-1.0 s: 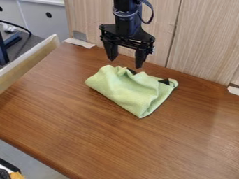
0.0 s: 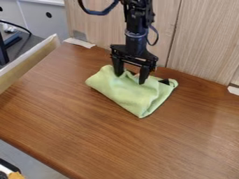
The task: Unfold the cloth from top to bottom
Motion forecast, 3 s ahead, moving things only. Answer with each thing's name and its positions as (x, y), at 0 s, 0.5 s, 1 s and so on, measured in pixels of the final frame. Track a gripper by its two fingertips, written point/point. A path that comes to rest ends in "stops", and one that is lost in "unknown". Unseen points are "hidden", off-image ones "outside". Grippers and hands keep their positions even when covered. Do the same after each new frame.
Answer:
light green cloth: (131, 90) (132, 89) (132, 88) (132, 87) (130, 90) (127, 95) (122, 101)
black robot gripper: (118, 76)/(141, 84) (121, 73)/(138, 79) (123, 70)/(134, 74) (125, 67)/(131, 68) (112, 76)/(117, 77) (89, 101)/(94, 102) (67, 128)/(72, 129)

